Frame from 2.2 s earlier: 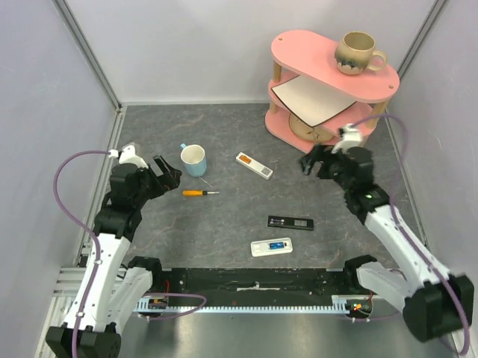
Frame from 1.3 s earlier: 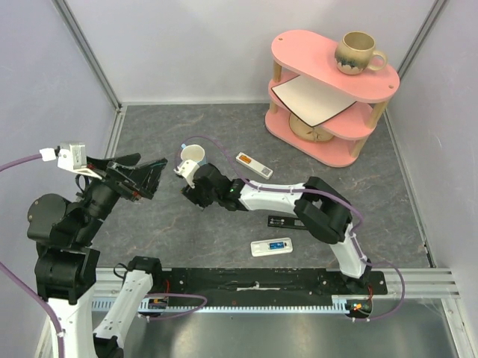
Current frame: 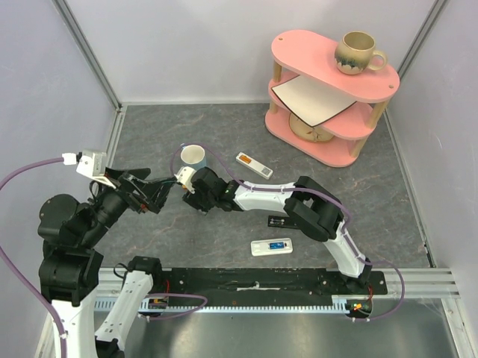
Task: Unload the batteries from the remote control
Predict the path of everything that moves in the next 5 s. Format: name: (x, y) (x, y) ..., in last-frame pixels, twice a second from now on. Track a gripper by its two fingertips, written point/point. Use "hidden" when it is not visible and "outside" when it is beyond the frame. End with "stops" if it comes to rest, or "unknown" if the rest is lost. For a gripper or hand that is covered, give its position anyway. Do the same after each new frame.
light blue mug: (193, 160) (194, 159) (194, 152) (191, 143) (186, 135) stops
orange-handled screwdriver: (199, 193) hidden hidden hidden (202, 190) (236, 190) (261, 188) (266, 182) (264, 182) (257, 183) (245, 190)
robot's left gripper: (151, 167)/(174, 174) (156, 167)/(180, 174) (164, 164)/(187, 173) (165, 165)/(187, 174) (165, 166)/(187, 175) (173, 177)/(193, 184) (214, 193)/(227, 199) (254, 194)/(265, 202) (271, 193)/(272, 194) (261, 195)/(262, 195) (248, 202)/(248, 202)
robot's right gripper: (199, 205)/(208, 190) (181, 193)/(189, 177) (188, 185)/(196, 172) (192, 185)/(194, 181) (196, 190)/(197, 189) (229, 191)/(230, 190) (258, 179)/(259, 178) (264, 171)/(266, 171) (261, 171)/(263, 171) (257, 173)/(275, 173) (247, 174)/(257, 172)

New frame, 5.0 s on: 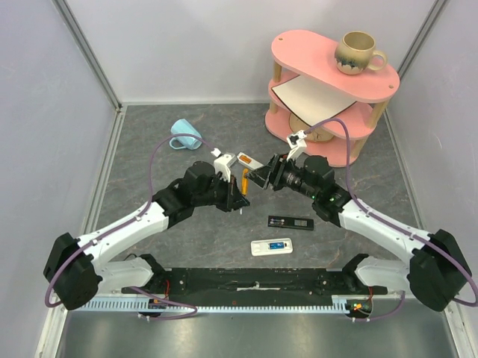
orange-handled screwdriver: (243, 190) (245, 191) (251, 188) (262, 186) (276, 189) (286, 191) (291, 192) (294, 192) (294, 193) (293, 194) (288, 191)
white remote with blue batteries: (271, 247) (271, 247) (271, 247) (271, 247) (271, 247) (272, 246) (272, 243) (267, 230) (258, 208) (261, 210) (262, 210)
robot's left gripper: (247, 202)/(248, 202) (248, 203)/(248, 204) (238, 198)/(256, 206) (228, 196)/(246, 207) (242, 221)/(257, 237) (256, 235)/(267, 256) (263, 240)/(269, 252) (257, 225)/(265, 237) (243, 208)/(252, 217) (251, 205)/(261, 217) (247, 201)/(260, 216)
robot's right gripper: (246, 174)/(256, 173) (244, 179)/(247, 179) (248, 177)/(248, 177) (266, 173)/(266, 173) (277, 175)/(277, 175) (287, 180)/(287, 180) (293, 180)/(293, 180) (295, 180)/(295, 180) (296, 180)/(296, 180) (295, 184)/(295, 184) (291, 182)/(291, 182)

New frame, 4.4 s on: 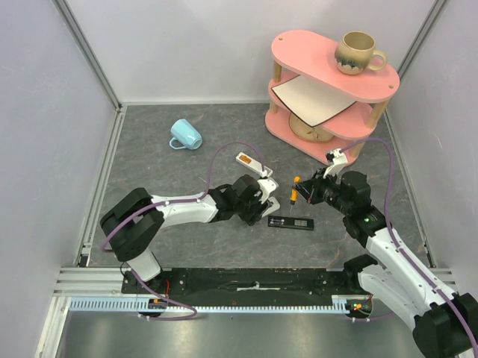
orange-handled screwdriver: (294, 195) (288, 191) (283, 188) (282, 185) (281, 183) (281, 181) (283, 180) (284, 179) (284, 177) (283, 180) (280, 178)
white remote with blue batteries: (261, 210) (262, 210) (262, 210) (263, 209) (264, 209) (268, 210) (274, 211) (274, 210) (272, 206) (265, 200) (264, 199)
robot's left gripper: (251, 208)/(260, 217) (248, 200)/(261, 216) (247, 203)/(256, 214) (255, 204)/(263, 214) (252, 208)/(260, 218) (257, 207)/(263, 215) (261, 205)/(270, 218) (259, 206)/(266, 216) (258, 206)/(265, 215) (248, 200)/(256, 208) (248, 200)/(257, 208)
robot's right gripper: (295, 184)/(295, 184) (291, 183)/(291, 183) (285, 178)/(285, 178) (284, 172)/(284, 172) (283, 173)/(283, 173) (285, 170)/(285, 170) stops

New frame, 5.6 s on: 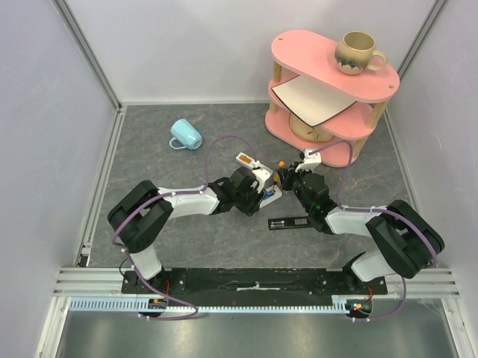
orange-handled screwdriver: (277, 177) (277, 175) (277, 175) (277, 175) (275, 178) (269, 183) (275, 177) (279, 173) stops
robot's right gripper: (280, 167)/(280, 167) (281, 164)/(281, 164) (279, 164)/(279, 164) (280, 166)/(280, 166) (283, 167)/(283, 167) (270, 175)/(270, 175) (282, 161)/(282, 161) stops

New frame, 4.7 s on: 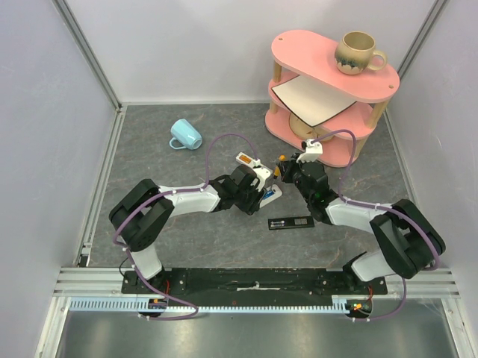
robot's right gripper: (281, 161)/(281, 161) (283, 163)/(283, 163) (281, 164)/(281, 164) (266, 168)/(266, 168) (273, 167)/(273, 167) (287, 166)/(287, 166) (287, 167)/(287, 167) (284, 168)/(284, 168) (279, 169)/(279, 169) (282, 163)/(282, 163) (281, 164)/(281, 164)

